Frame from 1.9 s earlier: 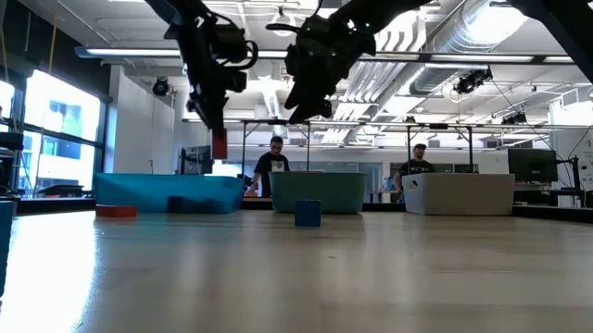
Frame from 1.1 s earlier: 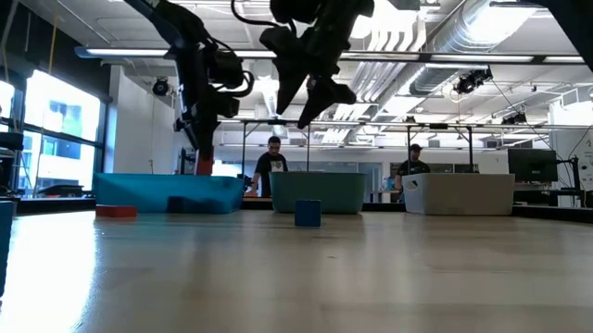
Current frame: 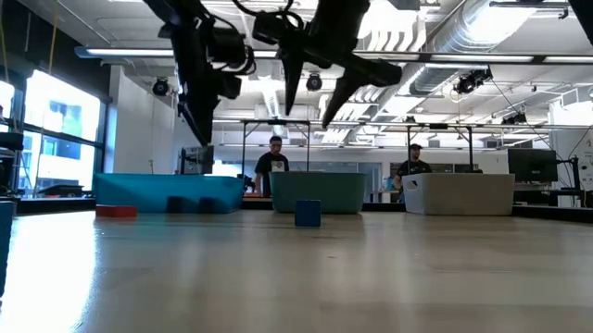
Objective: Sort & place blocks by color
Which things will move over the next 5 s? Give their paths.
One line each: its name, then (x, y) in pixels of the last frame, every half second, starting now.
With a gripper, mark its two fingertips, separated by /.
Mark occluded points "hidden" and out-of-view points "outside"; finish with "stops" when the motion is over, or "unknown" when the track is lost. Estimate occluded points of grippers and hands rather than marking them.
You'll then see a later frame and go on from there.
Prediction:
blue cube: (308, 213) (308, 213) (305, 214) (305, 214) (306, 214) (306, 194) (307, 158) (318, 147) (330, 161) hidden hidden
robot's left gripper: (204, 146)/(207, 144) (198, 105)/(199, 100) (198, 89)/(199, 83) (199, 89)/(199, 83) (199, 89)/(199, 83) (199, 89)/(199, 83) (198, 90)/(200, 83) (196, 91)/(202, 84) (192, 94)/(203, 88) (180, 98)/(198, 91) (160, 95)/(179, 89)
robot's right gripper: (291, 116)/(323, 127) (297, 152)/(330, 162) (305, 199)/(338, 208) (291, 194)/(323, 206) (284, 213)/(317, 225) (296, 213)/(311, 217) (295, 155)/(304, 160) (311, 147)/(317, 150) (324, 165)/(329, 168) (322, 164)/(332, 168) (323, 159)/(332, 163)

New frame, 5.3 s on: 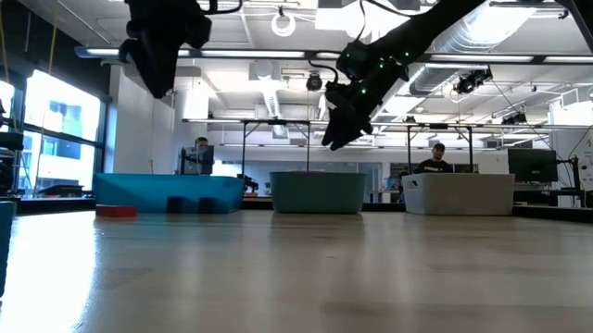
flat red block: (116, 211) (116, 211) (116, 211) (116, 211) (112, 211) (109, 211) (106, 211) (104, 211) (139, 196) (183, 170) (198, 159)
robot's left gripper: (160, 98)/(171, 91) (157, 119)/(143, 116) (125, 170)/(102, 170) (123, 191)/(97, 195) (134, 197)/(108, 202) (137, 198)/(112, 203) (119, 208)/(90, 212) (113, 215)/(92, 218) (137, 205)/(129, 208) (194, 164)/(192, 167) (198, 154)/(198, 157)
robot's right gripper: (323, 146)/(331, 150) (322, 143)/(331, 149) (322, 143)/(332, 149) (322, 143)/(332, 149) (322, 143)/(332, 149) (322, 143)/(332, 149) (322, 143)/(332, 149) (322, 143)/(332, 149) (319, 138)/(330, 149) (309, 126)/(320, 144) (297, 126)/(314, 144)

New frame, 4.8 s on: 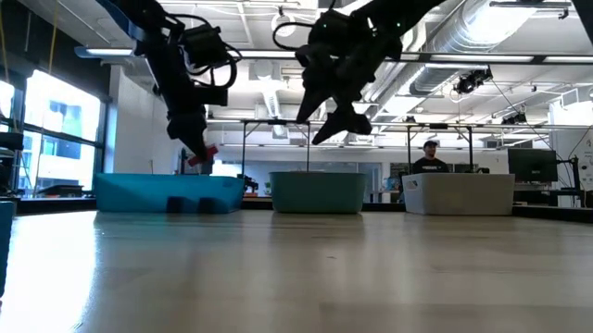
flat red block: (202, 154) (191, 165) hidden hidden hidden hidden hidden hidden hidden hidden hidden
robot's left gripper: (203, 153)/(203, 156) (189, 161)/(190, 164) (185, 176)/(186, 180) (184, 176)/(187, 181) (179, 178)/(183, 182) (177, 180)/(181, 184) (173, 182)/(177, 186) (184, 165)/(191, 168) (217, 144)/(225, 143) (235, 134)/(244, 128) (237, 126)/(248, 116)
robot's right gripper: (300, 125)/(314, 143) (292, 123)/(314, 141) (289, 112)/(316, 132) (316, 100)/(351, 124) (369, 92)/(410, 118) (410, 93)/(455, 118) (494, 106)/(537, 123) outside outside outside outside

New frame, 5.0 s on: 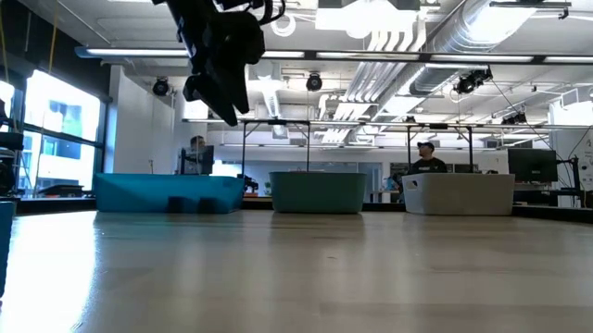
tan wooden block: hidden hidden hidden hidden hidden hidden (487, 122) (421, 120) (437, 136) (454, 151) (452, 163)
robot's left gripper: (237, 126)/(248, 116) (234, 120)/(244, 106) (234, 119)/(244, 105) (236, 118)/(247, 104) (239, 117)/(250, 102) (239, 117)/(251, 102) (239, 117)/(250, 102) (244, 118)/(256, 107) (279, 104)/(290, 92) (283, 102)/(291, 93) (283, 103)/(289, 96)
robot's right gripper: outside outside outside outside outside outside (480, 133)/(488, 139) (414, 127)/(422, 129) (429, 140)/(437, 140) (442, 154)/(451, 153) (450, 177)/(462, 177)

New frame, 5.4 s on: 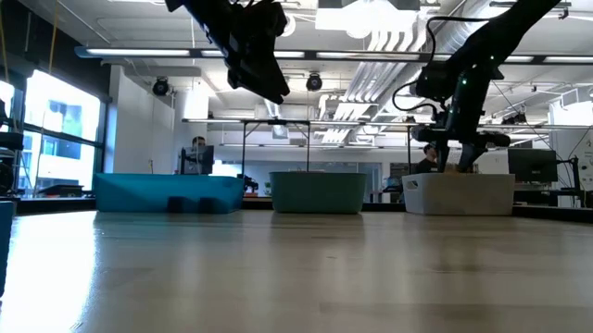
robot's left gripper: (283, 103)/(289, 96) (262, 116)/(268, 108) (241, 106)/(250, 88) (185, 71)/(195, 33) (85, 94)/(60, 42) (75, 144)/(39, 90) (78, 30)/outside (98, 114)/(81, 46) (70, 176)/(34, 139) (33, 238)/outside (54, 297)/outside
robot's right gripper: (443, 175)/(458, 176) (415, 151)/(437, 156) (392, 114)/(412, 120) (388, 109)/(407, 116) stops

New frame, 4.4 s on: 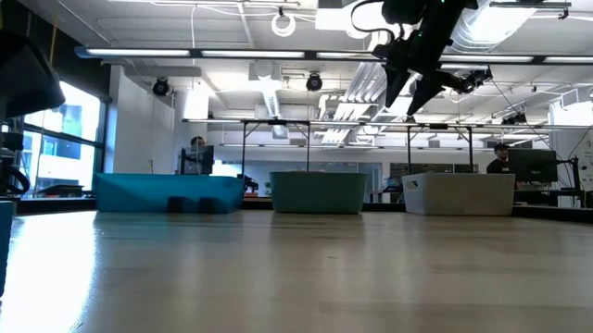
blue block: (5, 248) (9, 249) (30, 241) (171, 171) (293, 113) (302, 112) hidden hidden hidden hidden hidden
robot's left gripper: (30, 229)/outside (54, 282)/outside (51, 309)/(16, 328) (206, 188)/(205, 189) (304, 120)/(308, 119) (306, 115)/(310, 115) (297, 149)/(302, 149) (292, 160)/(299, 158) (296, 127)/(304, 120) (281, 74)/(285, 61) (220, 76)/(225, 63)
robot's right gripper: (388, 109)/(408, 115) (388, 109)/(408, 115) (388, 109)/(408, 115) (388, 109)/(408, 115) (388, 109)/(408, 115) (388, 109)/(410, 115) (386, 115)/(409, 120) (379, 127)/(403, 131) (377, 124)/(399, 129) (374, 124)/(396, 129) (360, 115)/(381, 122)

